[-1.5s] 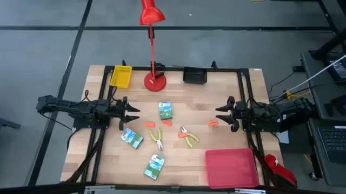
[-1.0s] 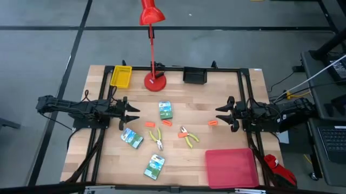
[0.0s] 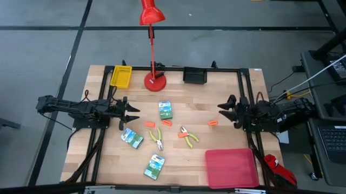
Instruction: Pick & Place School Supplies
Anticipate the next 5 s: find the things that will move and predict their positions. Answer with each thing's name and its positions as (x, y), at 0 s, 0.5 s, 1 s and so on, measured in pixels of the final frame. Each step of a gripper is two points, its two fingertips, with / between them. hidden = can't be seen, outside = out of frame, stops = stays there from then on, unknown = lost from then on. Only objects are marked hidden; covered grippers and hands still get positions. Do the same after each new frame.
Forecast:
green and blue carded pack of school supplies: (155, 167) (155, 167) (155, 167) (155, 167) (155, 167) (155, 167) (155, 167) (155, 167) (154, 167) (155, 169) (176, 157)
robot's left gripper: (140, 112)/(140, 118) (140, 112)/(140, 118) (140, 112)/(140, 118) (140, 113)/(138, 116) (133, 124)/(128, 125) (140, 127)/(140, 131) (146, 125)/(146, 130) (142, 130)/(142, 135) (141, 132)/(140, 137) (138, 131)/(138, 137) (137, 128)/(138, 133)
robot's right gripper: (219, 111)/(218, 105) (214, 122)/(213, 122) (211, 114)/(210, 115) (188, 120)/(188, 118) (175, 148)/(178, 145) (171, 154)/(174, 152) (168, 157)/(170, 153) (159, 162)/(162, 159) (160, 161)/(160, 159) (160, 163)/(161, 163) (179, 151)/(179, 151)

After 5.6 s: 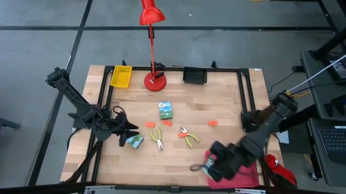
green and blue carded pack of school supplies: (210, 166) (227, 171) (229, 175) stops
green and blue carded pack of school supplies: (132, 138) (132, 138) (132, 138) (132, 138) (132, 138) (134, 138) (138, 137) (141, 136) (151, 142) (163, 147) (171, 145)
robot's left gripper: (139, 128)/(140, 133) (141, 131)/(142, 135) (142, 131)/(143, 135) (132, 132)/(135, 135) (121, 128)/(126, 130) (124, 131)/(128, 132) (129, 132)/(130, 132) (141, 131)/(141, 131) (145, 138)/(145, 138) (161, 144)/(161, 144) (169, 143)/(169, 143)
robot's right gripper: (216, 166)/(216, 166) (232, 171)/(233, 170) (214, 161)/(221, 158) (187, 143)/(191, 139) (186, 145)/(190, 141) (186, 145)/(190, 140) (187, 144)/(191, 140) (174, 138)/(177, 134) (172, 137)/(173, 132) (173, 141)/(174, 134) (175, 144)/(174, 136)

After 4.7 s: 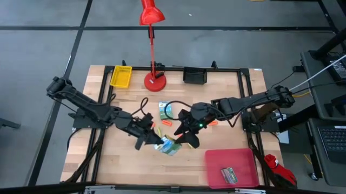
green and blue carded pack of school supplies: (168, 145) (173, 144) (175, 144) (188, 151) (202, 158) (214, 164) (217, 164) (214, 165) stops
robot's left gripper: (164, 143)/(164, 143) (171, 142)/(171, 142) (172, 140)/(172, 140) (167, 136)/(167, 137) (150, 127)/(150, 129) (158, 136)/(159, 138) (159, 136)/(159, 139) (160, 133)/(160, 136) (158, 121)/(159, 123) (162, 111)/(164, 112) (159, 113)/(161, 113)
robot's right gripper: (175, 143)/(175, 135) (175, 146)/(174, 137) (175, 146)/(174, 140) (175, 145)/(174, 141) (195, 154)/(195, 151) (216, 167)/(218, 164) (221, 168)/(224, 164) (213, 165)/(217, 161) (195, 136)/(200, 133) (183, 127)/(187, 123) (193, 121)/(197, 118)

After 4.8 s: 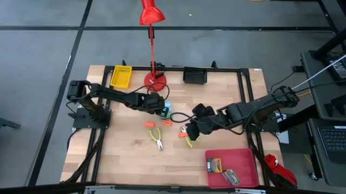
green and blue carded pack of school supplies: (165, 110) (163, 110) (161, 110) stops
robot's left gripper: (159, 110)/(161, 111) (159, 114)/(161, 114) (152, 113)/(154, 114) (150, 110)/(152, 110) (152, 112)/(153, 114) (154, 113)/(156, 113) (173, 90)/(172, 91) (163, 97)/(163, 97) (159, 114)/(158, 116) (159, 103)/(154, 108) (160, 106)/(153, 111)
robot's right gripper: (187, 125)/(191, 121) (197, 119)/(200, 115) (197, 121)/(200, 117) (196, 122)/(200, 118) (195, 126)/(198, 122) (194, 127)/(197, 123) (198, 127)/(201, 122) (200, 124)/(203, 119) (201, 125)/(203, 120) (202, 122)/(205, 118) (201, 120)/(204, 117)

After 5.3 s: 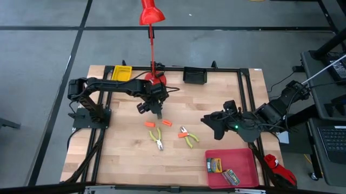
green and blue carded pack of school supplies: (158, 109) (158, 109) (159, 110) (159, 110) (164, 112) (176, 118) (186, 124) (192, 132) (197, 139) (194, 139) (190, 137)
robot's left gripper: (162, 104)/(155, 109) (163, 104)/(155, 109) (163, 104)/(156, 108) (163, 105)/(156, 110) (159, 107)/(156, 110) (170, 111)/(167, 114) (186, 122)/(184, 126) (193, 131)/(191, 136) (196, 135)/(195, 140) (191, 134)/(190, 139) (186, 133)/(185, 138)
robot's right gripper: (202, 120)/(204, 117) (201, 122)/(204, 119) (202, 125)/(205, 122) (203, 125)/(206, 122) (204, 125)/(206, 123) (204, 126)/(207, 123) (210, 133)/(212, 129) (213, 142)/(215, 138) (213, 160)/(214, 155) (205, 154)/(207, 149) (204, 151)/(205, 144)

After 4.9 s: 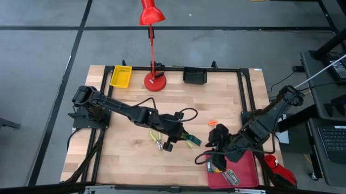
green and blue carded pack of school supplies: (190, 138) (190, 134) (189, 131) (189, 130) (189, 131) (189, 130) (188, 127) (190, 125) (205, 140) (221, 155) (233, 167)
robot's left gripper: (188, 134)/(186, 139) (187, 129)/(185, 134) (187, 128)/(185, 132) (187, 126)/(186, 131) (187, 128)/(186, 133) (189, 128)/(187, 133) (188, 126)/(186, 130) (182, 111)/(181, 117) (168, 84)/(168, 89) (167, 91)/(166, 95) (163, 101)/(162, 106)
robot's right gripper: (205, 152)/(206, 146) (199, 144)/(200, 137) (196, 138)/(197, 132) (194, 137)/(196, 128) (195, 138)/(198, 129) (193, 135)/(196, 126) (191, 134)/(193, 128) (191, 134)/(193, 129) (214, 156)/(215, 151) (237, 167)/(239, 162) (242, 167)/(246, 162)

